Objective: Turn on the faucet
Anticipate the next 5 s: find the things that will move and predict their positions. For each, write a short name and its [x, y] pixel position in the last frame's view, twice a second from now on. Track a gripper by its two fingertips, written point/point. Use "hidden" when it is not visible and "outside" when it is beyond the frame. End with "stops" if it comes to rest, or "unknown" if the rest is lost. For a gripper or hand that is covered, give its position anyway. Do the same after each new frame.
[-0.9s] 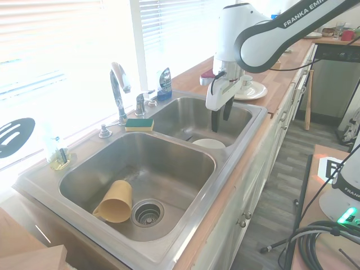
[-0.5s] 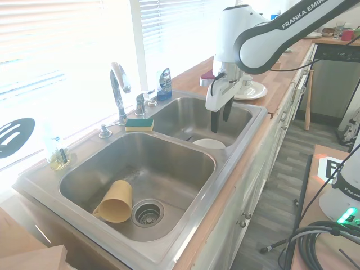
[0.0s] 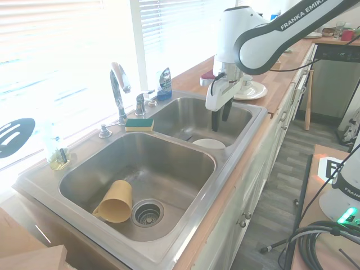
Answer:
chrome faucet lever handle: [145, 94] [145, 94] [145, 94] [145, 94] [145, 94] [145, 94] [145, 94] [142, 93] [139, 91] stops
gripper: [226, 121]/[217, 131] [224, 123]/[219, 128] [221, 124]/[220, 125] [194, 116]/[194, 116] [169, 112]/[169, 112] [161, 112]/[161, 112] [151, 102]/[151, 102] [147, 97]/[147, 97] [145, 90]/[145, 90] [139, 83]/[139, 83] [145, 94]/[145, 94]

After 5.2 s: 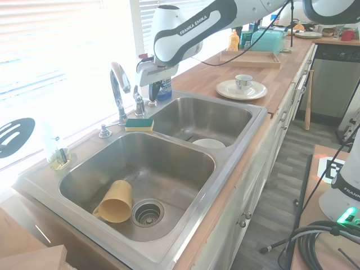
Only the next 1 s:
gripper: [152, 101]/[152, 101] [165, 106]/[165, 106] [201, 114]/[201, 114]

